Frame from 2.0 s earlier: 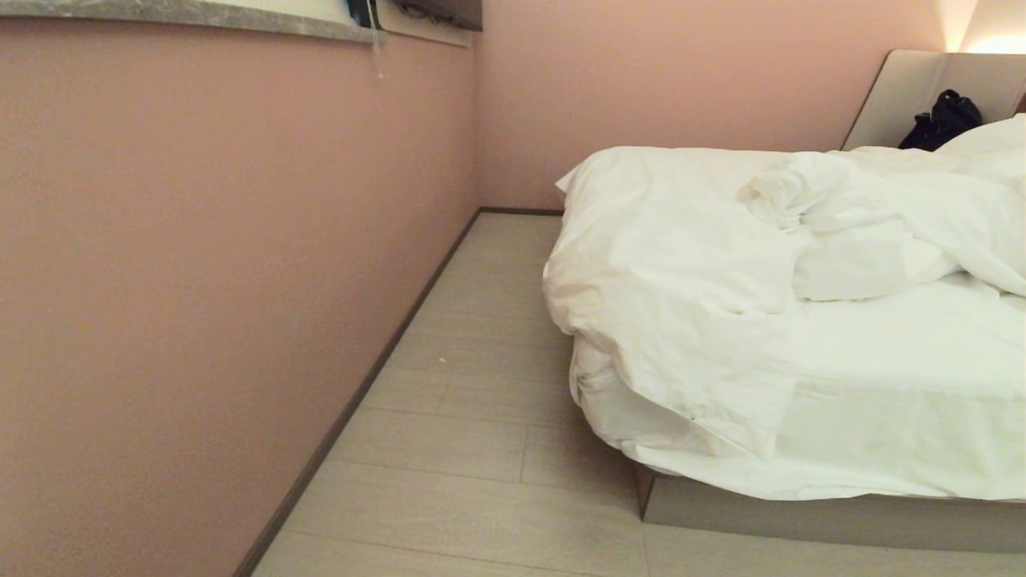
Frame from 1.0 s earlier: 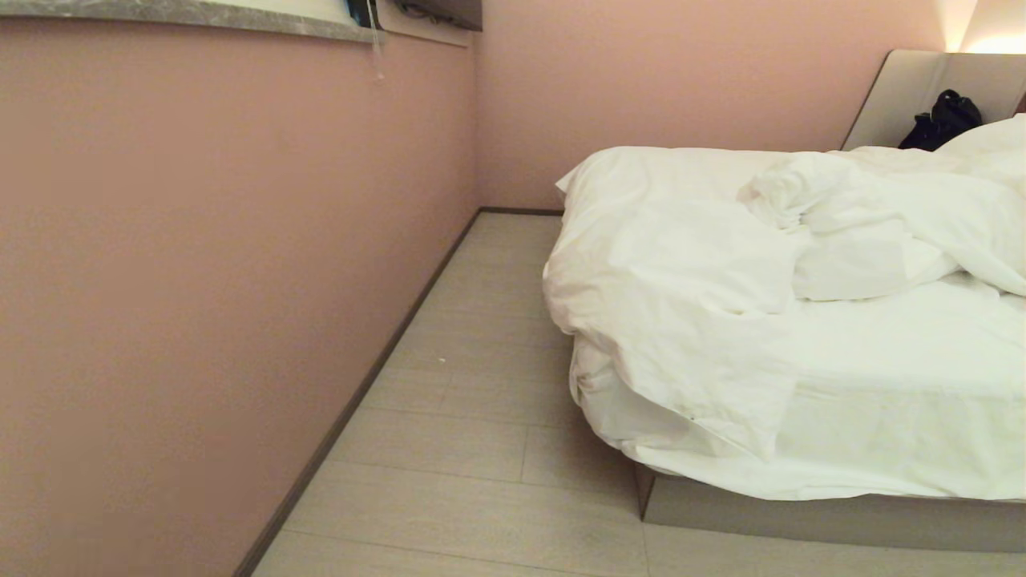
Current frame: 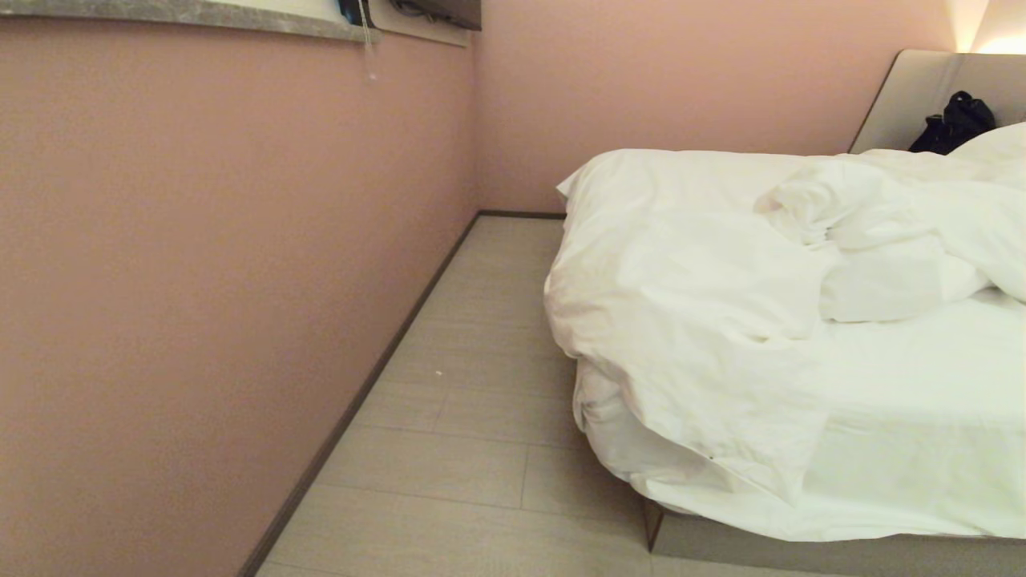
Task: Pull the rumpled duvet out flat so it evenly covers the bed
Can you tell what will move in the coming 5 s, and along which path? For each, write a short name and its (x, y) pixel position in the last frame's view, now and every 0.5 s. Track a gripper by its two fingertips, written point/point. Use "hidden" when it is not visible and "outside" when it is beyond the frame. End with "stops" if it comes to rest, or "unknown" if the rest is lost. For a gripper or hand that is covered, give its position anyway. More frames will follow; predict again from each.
white duvet: (760, 276) (770, 302) (772, 305) (757, 306) (731, 306) (701, 304) (669, 303) (641, 303) (619, 303) (602, 303) (596, 303)

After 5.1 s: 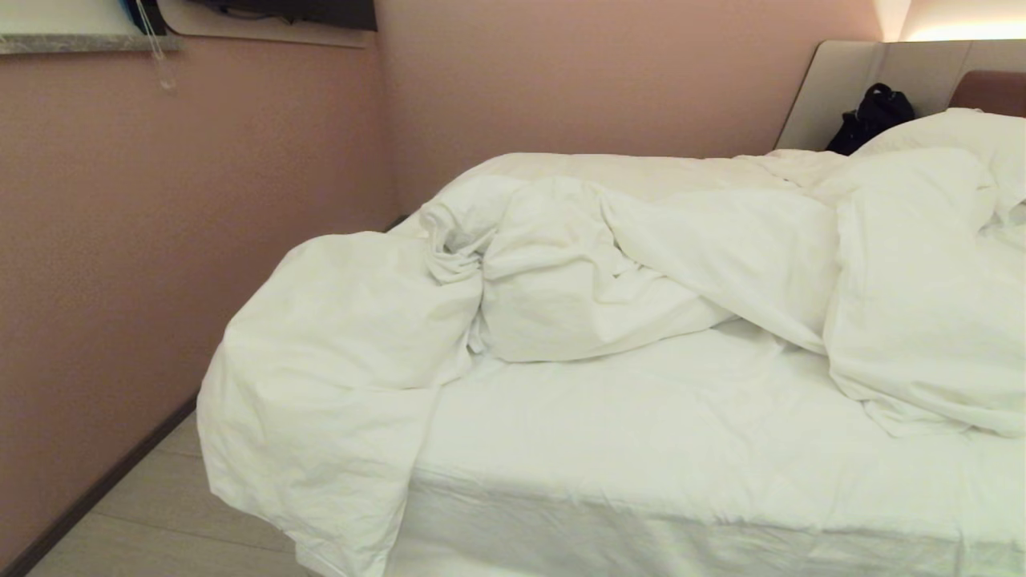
left gripper: outside outside outside (93, 495)/(98, 502) (169, 448)/(174, 454) (221, 447)/(226, 453) (269, 454)/(274, 460) (315, 461)/(320, 468) (321, 478)/(329, 485) (328, 494)/(338, 502) (321, 512)/(331, 520)

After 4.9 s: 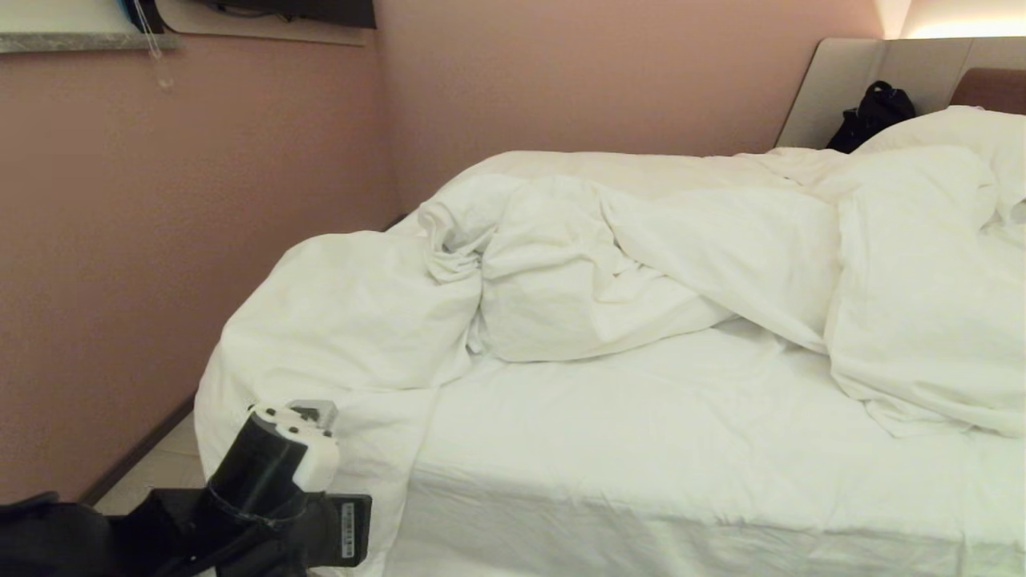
left gripper: (324, 505)/(333, 513) (315, 530)/(324, 538) (324, 536)/(335, 546) (323, 537)/(337, 548) (307, 522)/(370, 557) (305, 520)/(386, 562) (313, 524)/(398, 567) (319, 524)/(403, 567) (324, 523)/(405, 565) (329, 523)/(403, 560) (345, 527)/(387, 549)

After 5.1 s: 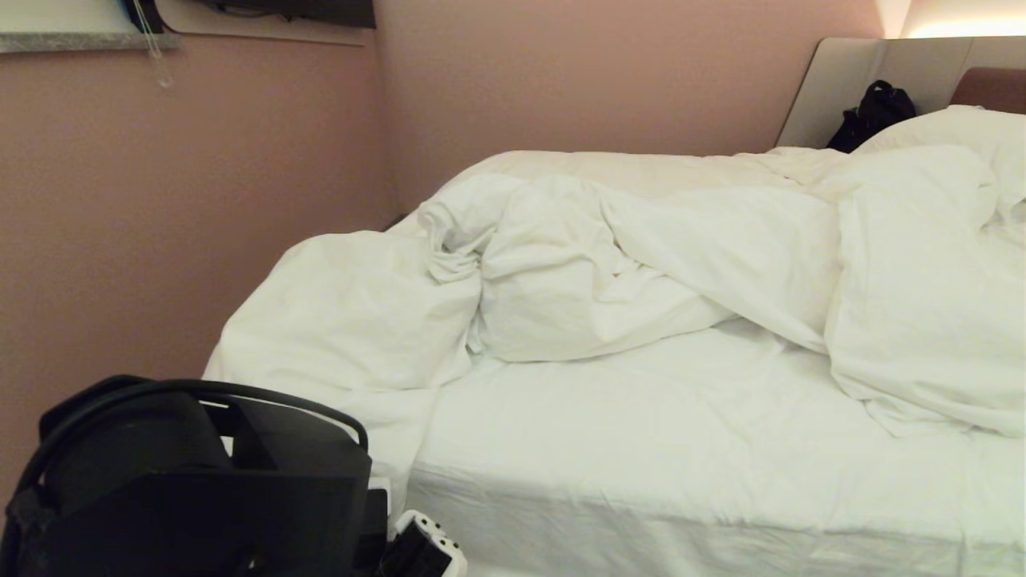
white duvet: (596, 303) (596, 302) (596, 301) (596, 299) (593, 295) (584, 291) (562, 291) (529, 298) (504, 303) (489, 313) (485, 314)
left gripper: (351, 529)/(380, 545) (358, 532)/(371, 540) (352, 527)/(362, 533) (318, 507)/(327, 513) (245, 483)/(255, 487) (113, 455)/(120, 458) (0, 444)/(2, 447) outside outside outside outside

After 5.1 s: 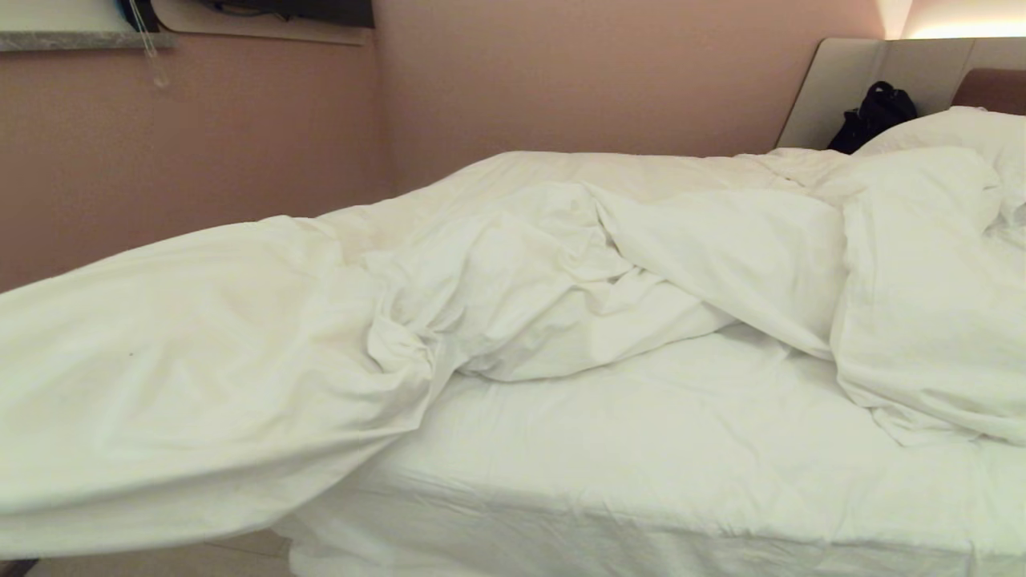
white duvet: (484, 314) (494, 310) (502, 297) (505, 287) (503, 285) (497, 287) (491, 289) (485, 292) (480, 296) (482, 303) (496, 311)

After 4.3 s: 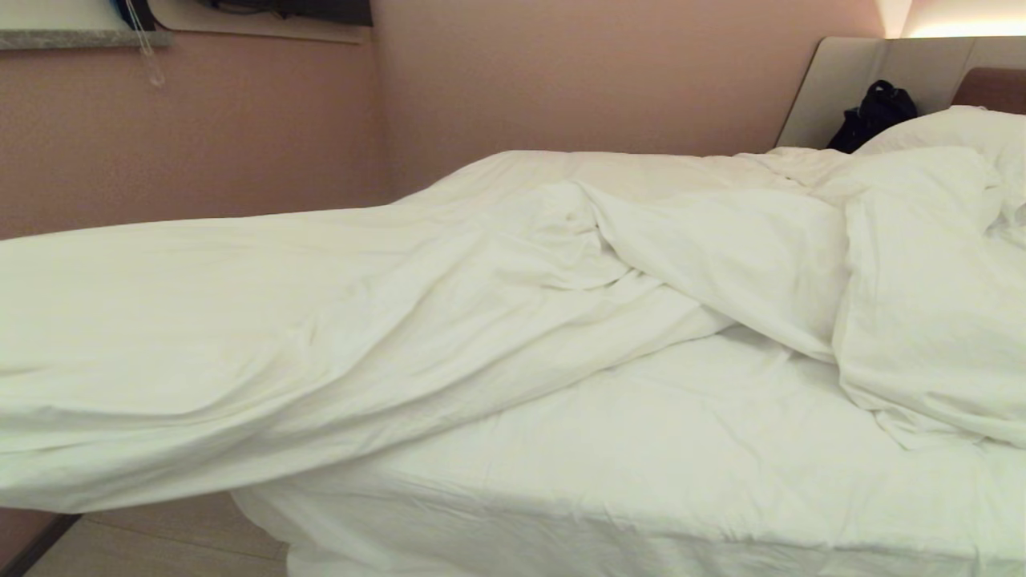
white duvet: (478, 300) (491, 308) (504, 317) (549, 320) (571, 319) stops

